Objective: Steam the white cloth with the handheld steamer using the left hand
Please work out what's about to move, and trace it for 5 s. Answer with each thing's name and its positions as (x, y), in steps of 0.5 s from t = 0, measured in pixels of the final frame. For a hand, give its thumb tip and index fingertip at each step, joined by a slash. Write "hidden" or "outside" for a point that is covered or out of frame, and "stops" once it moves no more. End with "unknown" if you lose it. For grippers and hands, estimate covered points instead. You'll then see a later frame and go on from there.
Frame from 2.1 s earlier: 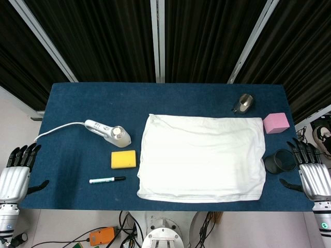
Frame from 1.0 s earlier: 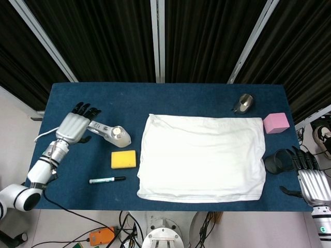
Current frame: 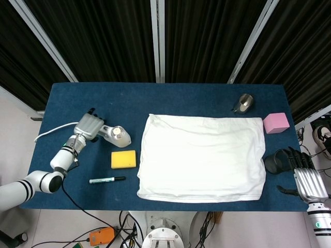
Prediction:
white handheld steamer: (110, 133) (111, 134) (111, 137) (119, 137) (134, 138) (156, 147) (159, 149) (146, 138) (154, 149) (162, 155) (152, 144)
left robot hand: (98, 138)/(105, 123) (101, 139)/(106, 128) (102, 141)/(106, 133) (110, 141)/(114, 133) (126, 142)/(130, 133) (148, 149)/(153, 142) (151, 151)/(156, 145) (138, 142)/(142, 135) (145, 152)/(149, 145) (153, 158)/(158, 151) (144, 148)/(148, 141)
right robot hand: (277, 186)/(283, 150) (278, 186)/(285, 150) (278, 185)/(285, 149) (265, 190)/(265, 154) (247, 195)/(239, 163) (240, 190)/(229, 172) (239, 191)/(227, 173) (239, 190)/(227, 172) (239, 190)/(228, 172) stops

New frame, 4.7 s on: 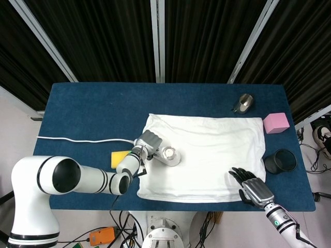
white handheld steamer: (161, 153) (145, 138) (154, 142) (159, 154) (160, 157) (158, 152) (158, 159) (156, 152) (126, 132) (111, 130) (111, 130)
left robot hand: (152, 157)/(158, 149) (138, 142)/(142, 135) (146, 146)/(151, 139) (150, 157)/(155, 150) (152, 160)/(157, 154) (150, 155)/(155, 148) (150, 162)/(156, 155) (148, 155)/(153, 147) (118, 138)/(121, 130) (107, 135)/(108, 126) (104, 138)/(104, 113)
right robot hand: (240, 190)/(229, 172) (241, 190)/(230, 171) (241, 190)/(231, 171) (241, 190)/(230, 172) (242, 190)/(231, 171) (242, 189)/(232, 171) (242, 189)/(232, 171) (243, 188)/(233, 170) (248, 184)/(239, 165) (251, 183)/(242, 163) (251, 181)/(242, 161)

